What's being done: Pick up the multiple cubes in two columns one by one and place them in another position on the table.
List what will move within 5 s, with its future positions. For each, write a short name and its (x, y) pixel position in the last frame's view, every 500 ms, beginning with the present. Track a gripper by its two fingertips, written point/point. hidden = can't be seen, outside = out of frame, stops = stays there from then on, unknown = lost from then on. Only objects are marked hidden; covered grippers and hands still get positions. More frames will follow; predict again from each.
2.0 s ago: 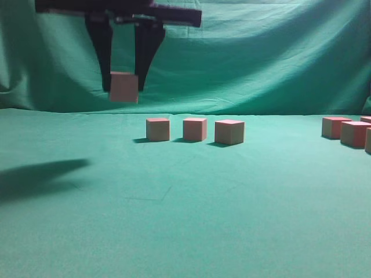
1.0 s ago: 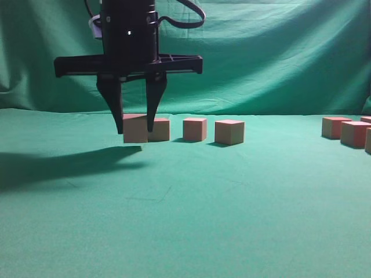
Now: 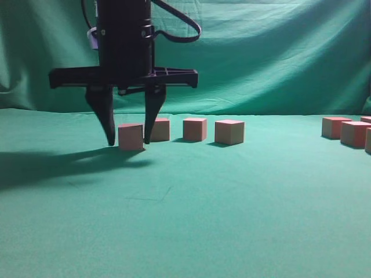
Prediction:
pink cube: (369, 141) (369, 141) (369, 141) (369, 141) (369, 141) (369, 141) (369, 141) (369, 141) (369, 141) hidden (340, 20)
black gripper: (111, 145)/(147, 144) (92, 122)/(159, 117) outside outside outside outside (358, 107)/(370, 107) (359, 129)/(370, 127) (363, 154)/(370, 150) (356, 123)/(367, 118) (323, 51)/(359, 45)

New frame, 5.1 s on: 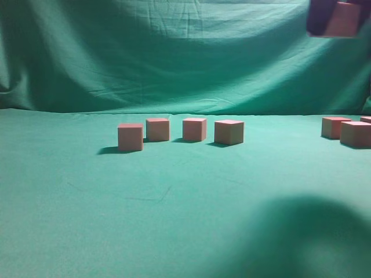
pink cube: (340, 20) (255, 26) (163, 53) (144, 107) (151, 120) (150, 130) (149, 138) (148, 143) stops
black gripper: (315, 34)/(357, 28) (227, 43)/(271, 39) (140, 69)/(179, 65) (128, 124)/(159, 113) (137, 136)/(166, 126) (136, 145)/(166, 136) (136, 154)/(165, 145) (125, 159)/(170, 146) (128, 120)/(184, 105) outside outside

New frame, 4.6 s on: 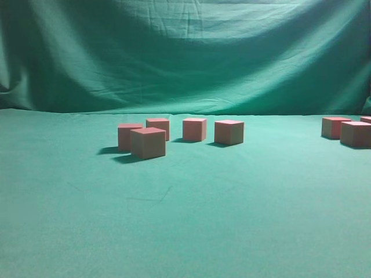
pink cube: hidden hidden hidden hidden hidden hidden hidden (288, 20) (228, 53) (193, 98) (184, 130)
black gripper: outside outside outside outside outside outside outside (272, 28)/(306, 28) (215, 66)/(242, 63) (183, 112)/(206, 106) (174, 144)/(195, 136)

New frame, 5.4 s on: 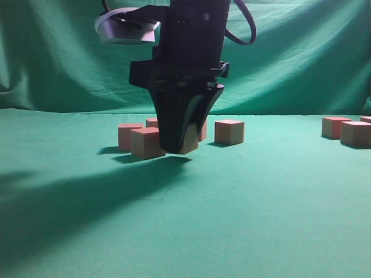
pink cube: (180, 138) (180, 143) (180, 147) stops
pink cube: (356, 134) (356, 134) (356, 134) (356, 134) (356, 134) (356, 134) (356, 134) (356, 134) (356, 134) (352, 133) (322, 97)
black gripper: (170, 153)/(191, 144) (169, 157)/(192, 148) (166, 156)/(194, 146) (166, 123)/(208, 109) (214, 17)/(251, 18) (270, 49)/(307, 49) (327, 82)/(362, 80) (332, 108)/(370, 105) (324, 133)/(370, 129) (333, 143)/(366, 138) (304, 109)/(338, 104)

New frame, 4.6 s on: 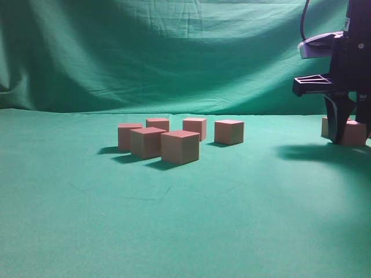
pink cube: (351, 133) (315, 88) (278, 43) (229, 64) (217, 133) (216, 155) (218, 154) stops
black gripper: (336, 144)/(365, 139) (296, 101)/(331, 96) (256, 58)/(296, 52) (205, 80)/(246, 76) (195, 148)/(234, 142) (195, 169)/(232, 164) (199, 169)/(234, 163) (183, 167)/(250, 153) (230, 51)/(293, 41) outside outside

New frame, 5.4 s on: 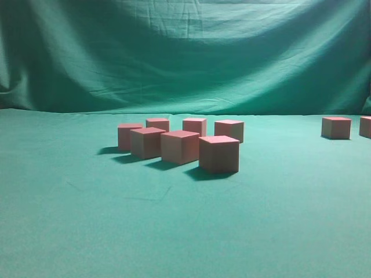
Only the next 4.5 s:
pink cube: hidden hidden hidden hidden hidden hidden hidden (227, 82) (224, 114) (221, 149)
black gripper: outside outside outside outside outside outside outside (204, 88)/(246, 81) (203, 120)/(241, 111) (202, 156)/(234, 145)

